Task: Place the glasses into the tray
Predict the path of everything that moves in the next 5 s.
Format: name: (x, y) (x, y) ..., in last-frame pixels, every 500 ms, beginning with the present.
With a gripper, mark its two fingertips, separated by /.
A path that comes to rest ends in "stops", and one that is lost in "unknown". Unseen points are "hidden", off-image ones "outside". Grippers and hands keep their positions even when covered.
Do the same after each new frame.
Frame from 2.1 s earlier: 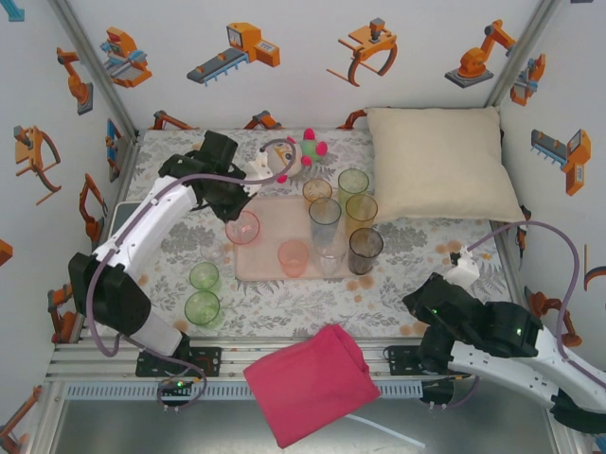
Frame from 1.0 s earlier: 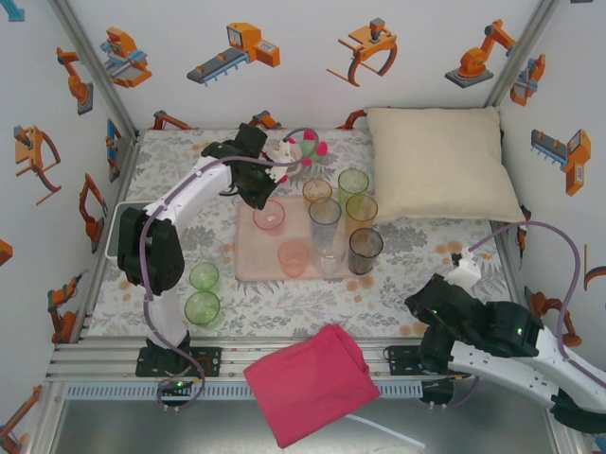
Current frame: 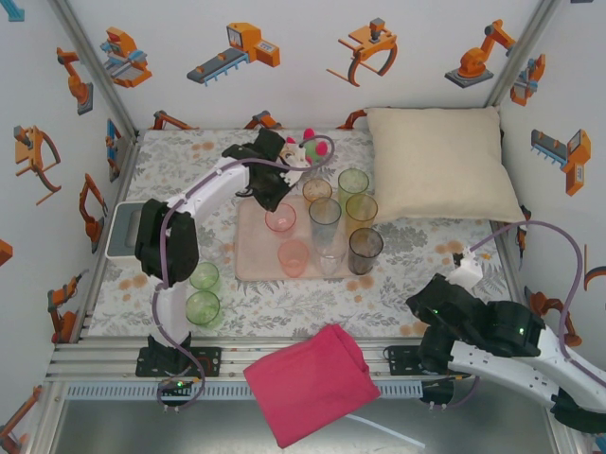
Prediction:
robot's left gripper: (284, 199)/(285, 201) (289, 200)/(291, 202) (289, 199)/(291, 203) (289, 198)/(293, 204) (287, 198)/(292, 206) (286, 197)/(292, 206) (285, 193)/(293, 204) (279, 185)/(289, 200) (257, 195)/(265, 213) (233, 243)/(237, 266) (235, 262)/(234, 288)

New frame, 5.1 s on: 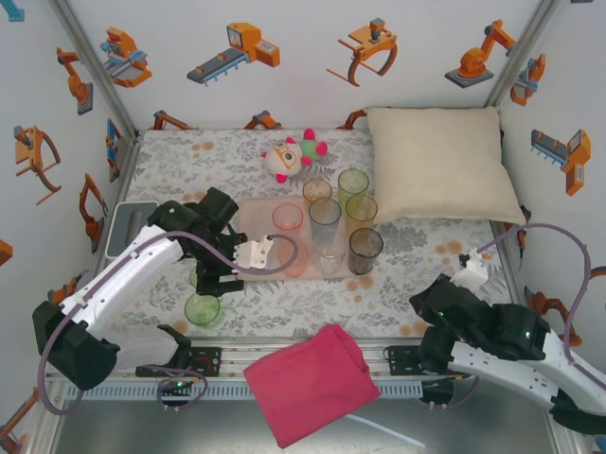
larger green glass: (204, 309) (204, 309) (204, 309) (204, 311) (208, 313) (209, 312) (211, 312) (214, 312) (218, 313) (229, 302) (236, 293)
robot's left gripper: (236, 264)/(233, 291) (237, 271)/(230, 297) (238, 279)/(230, 303) (237, 284)/(229, 305) (238, 286)/(231, 303) (238, 289)/(233, 303) (238, 291)/(234, 304) (238, 293)/(235, 301) (237, 296)/(236, 299) (246, 283)/(245, 286) (250, 272)/(250, 275)

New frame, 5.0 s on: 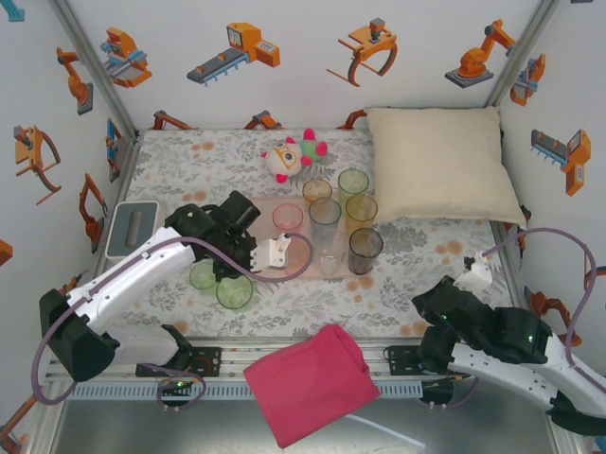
larger green glass: (236, 293) (241, 252) (247, 215) (258, 190) (267, 184) (278, 189) (286, 192) (287, 194) (287, 194) stops
robot's left gripper: (250, 271)/(250, 274) (253, 235)/(254, 238) (247, 181)/(249, 184) (254, 160)/(256, 161) (262, 163)/(264, 164) (271, 168)/(274, 169) (283, 171)/(285, 172) (283, 173)/(285, 174) (281, 174)/(283, 176) stops
robot's right gripper: (427, 285)/(432, 288) (433, 288)/(438, 291) (436, 288)/(441, 291) (438, 289)/(442, 292) stops

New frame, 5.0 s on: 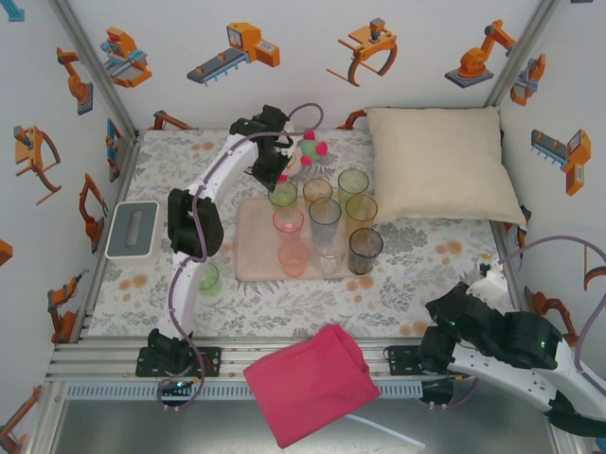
robot's left gripper: (278, 178)/(281, 179) (278, 178)/(281, 179) (280, 175)/(285, 178) (282, 172)/(289, 176) (276, 171)/(287, 178) (260, 156)/(278, 167) (231, 165)/(257, 183) (195, 225)/(221, 247) (175, 247)/(204, 261) (178, 251)/(205, 265) (182, 255)/(207, 269)
robot's right gripper: (442, 291)/(446, 294) (442, 291)/(447, 294) (442, 291)/(447, 294) (443, 291)/(447, 294) (443, 290)/(448, 293) (446, 279)/(456, 285) (418, 270)/(434, 275) (397, 267)/(413, 271) (390, 265)/(405, 269) (387, 266)/(401, 269) (397, 270)/(410, 273)

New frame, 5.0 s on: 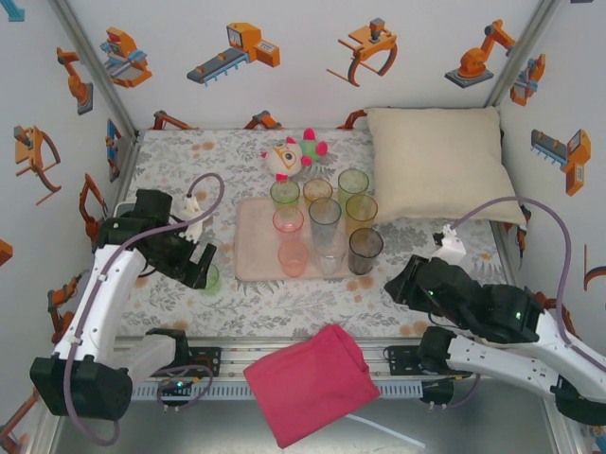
small green glass: (205, 278) (205, 278) (205, 278) (205, 278) (205, 278) (205, 280) (204, 285) (202, 283) (208, 271) (225, 260) (244, 254)
robot's left gripper: (182, 256)/(207, 269) (179, 254)/(204, 267) (183, 250)/(203, 260) (191, 257)/(205, 265) (195, 258)/(205, 264) (197, 263)/(203, 266) (198, 265)/(200, 266) (194, 264)/(197, 265) (203, 249)/(205, 250) (225, 236)/(227, 238) (245, 231)/(246, 233)

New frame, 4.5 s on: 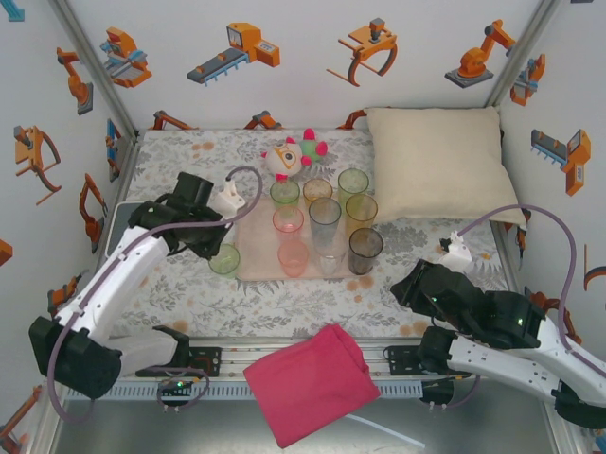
small green glass: (225, 260) (244, 254) (251, 255) (254, 258) stops
robot's left gripper: (222, 237)/(224, 239) (244, 231)/(246, 233) (254, 231)/(255, 233) (255, 239)/(256, 241) (255, 238)/(257, 241) (252, 236)/(258, 243) (244, 219)/(257, 233) (197, 204)/(225, 221) (187, 225)/(210, 234) (195, 226)/(213, 234) (201, 232)/(213, 238)
robot's right gripper: (403, 273)/(415, 277) (406, 274)/(417, 277) (406, 274)/(417, 278) (406, 274)/(417, 278) (407, 274)/(418, 278) (408, 275)/(418, 279) (407, 275)/(418, 279) (399, 270)/(411, 273) (383, 270)/(396, 272) stops

